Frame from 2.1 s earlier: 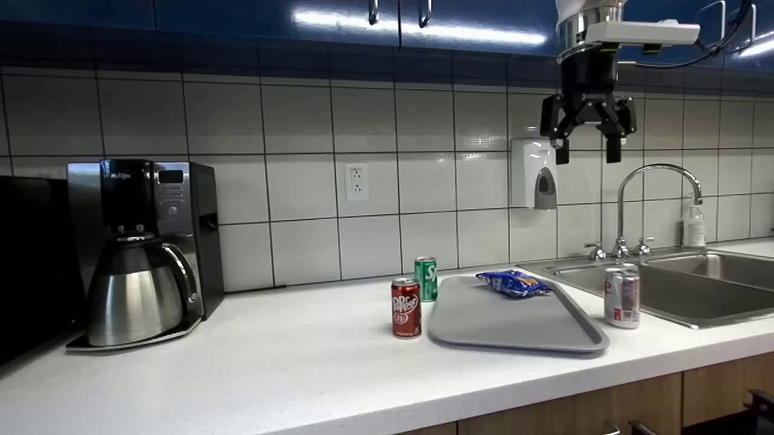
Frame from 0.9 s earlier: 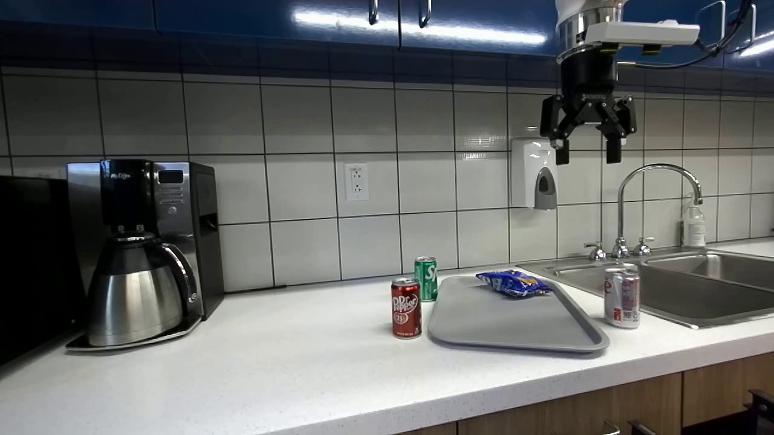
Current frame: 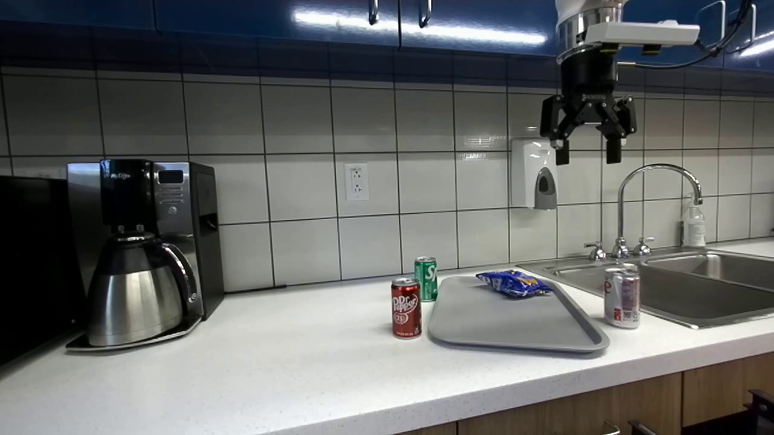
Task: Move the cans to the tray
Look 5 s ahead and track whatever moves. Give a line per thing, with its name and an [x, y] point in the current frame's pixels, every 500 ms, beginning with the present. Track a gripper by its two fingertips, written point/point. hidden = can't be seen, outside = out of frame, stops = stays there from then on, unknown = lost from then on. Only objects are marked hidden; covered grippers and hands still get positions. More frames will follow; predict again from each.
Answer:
gripper: [611, 163]/[566, 164] [614, 172]/[569, 175] [614, 192]/[570, 195] [625, 211]/[582, 218] [642, 223]/[599, 231] [646, 239]/[603, 246] [648, 251]/[606, 258] [647, 263]/[605, 270] [648, 276]/[606, 283] [647, 285]/[606, 293] [636, 292]/[609, 297]

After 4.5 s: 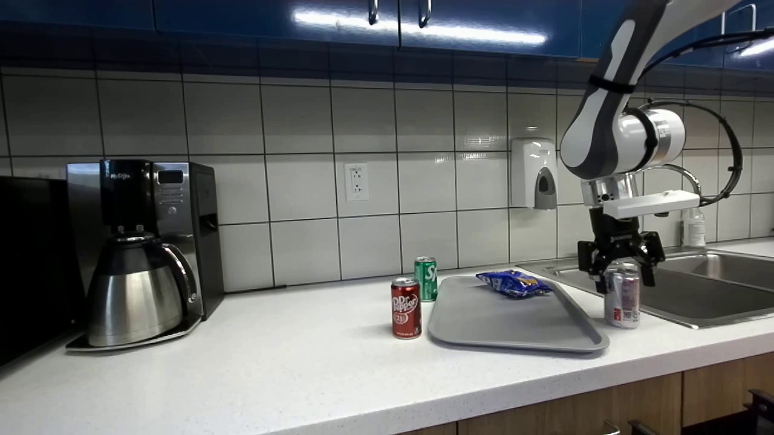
silver Diet Coke can: [622, 296] [618, 296] [603, 286] [576, 270] [563, 276] [556, 289] [547, 288] stops
gripper: [647, 285]/[606, 293] [636, 292]/[609, 297] [619, 282]/[593, 286] [589, 264]/[564, 268] [579, 271]/[555, 275] [569, 285]/[545, 290] [560, 283]/[536, 288] [566, 277]/[532, 284] [562, 257]/[527, 263] [553, 240]/[519, 247] [520, 237]/[484, 244]

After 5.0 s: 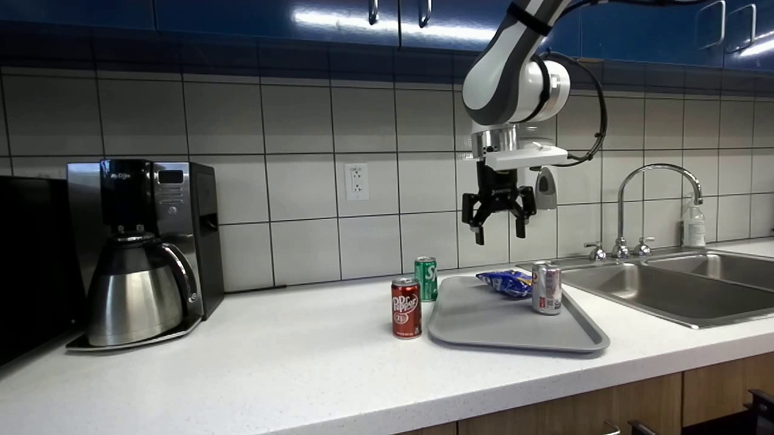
gripper: [520, 237]/[484, 244] [488, 245]/[448, 250] [466, 252]/[425, 255] [446, 257]/[405, 259] [427, 262]/[384, 264] [423, 268]/[380, 271] [423, 268]/[380, 271] [423, 268]/[380, 271] [424, 271]/[381, 274] [423, 281]/[380, 284] [424, 293]/[382, 298]

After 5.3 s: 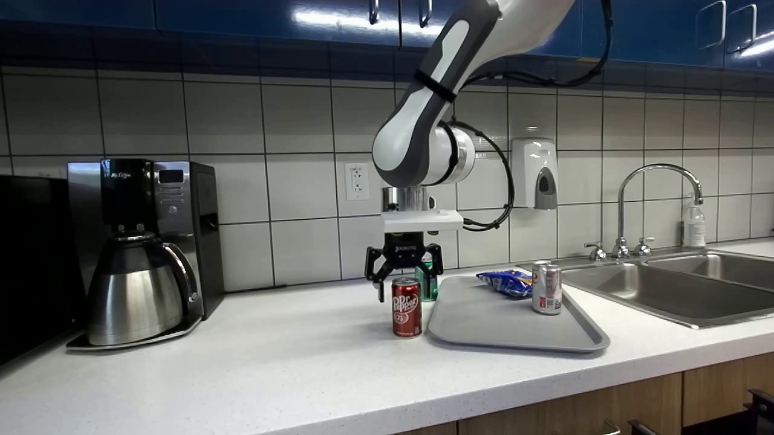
red Dr Pepper can: [406, 307] [403, 307] [403, 307] [405, 286] [420, 278] [438, 273] [457, 274] [471, 284] [476, 290] [477, 293] [478, 296]
gripper: [425, 295]/[384, 300] [419, 300]/[385, 305] [416, 302]/[389, 305] [414, 282]/[388, 285] [437, 268]/[413, 272] [449, 263]/[425, 268] [468, 268]/[443, 274] [483, 278]/[457, 284] [488, 283]/[462, 289] [489, 287]/[463, 292] [491, 289]/[464, 294]

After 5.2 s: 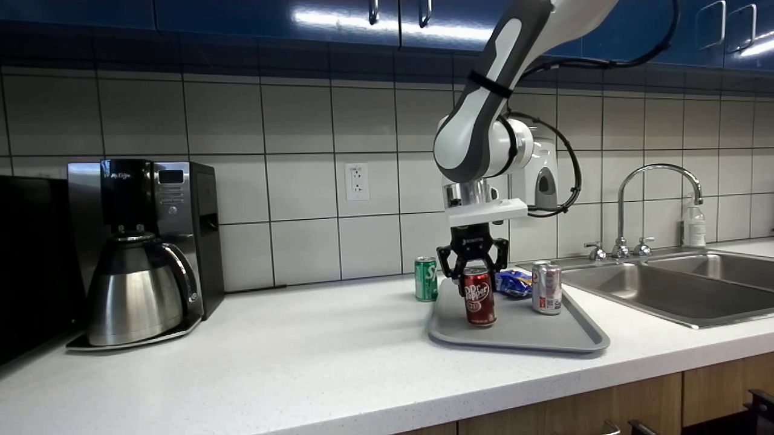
gripper: [491, 290]/[465, 295] [497, 284]/[457, 292] [490, 266]/[451, 272] [487, 242]/[449, 246] [489, 239]/[451, 243] [488, 241]/[451, 245] [472, 243]/[438, 246] [452, 248]/[420, 249] [441, 257]/[409, 258] [438, 266]/[406, 267] [442, 270]/[410, 273]

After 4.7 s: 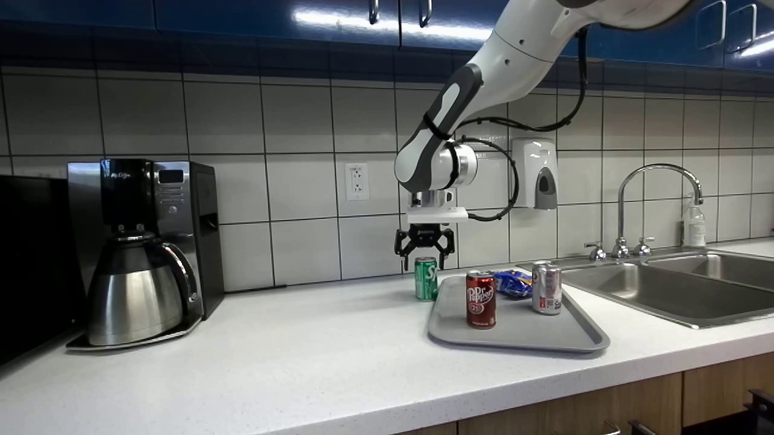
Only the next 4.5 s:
green Sprite can: [426, 279] [426, 279] [426, 279] [426, 279] [425, 274] [422, 263] [420, 251] [434, 241] [453, 250] [467, 266]
gripper: [440, 268]/[408, 270] [444, 272]/[412, 275] [444, 274]/[412, 277] [438, 276]/[416, 278] [437, 276]/[416, 278] [428, 262]/[407, 264] [431, 250]/[410, 251] [445, 240]/[424, 241] [465, 248]/[443, 250] [478, 264]/[456, 266]

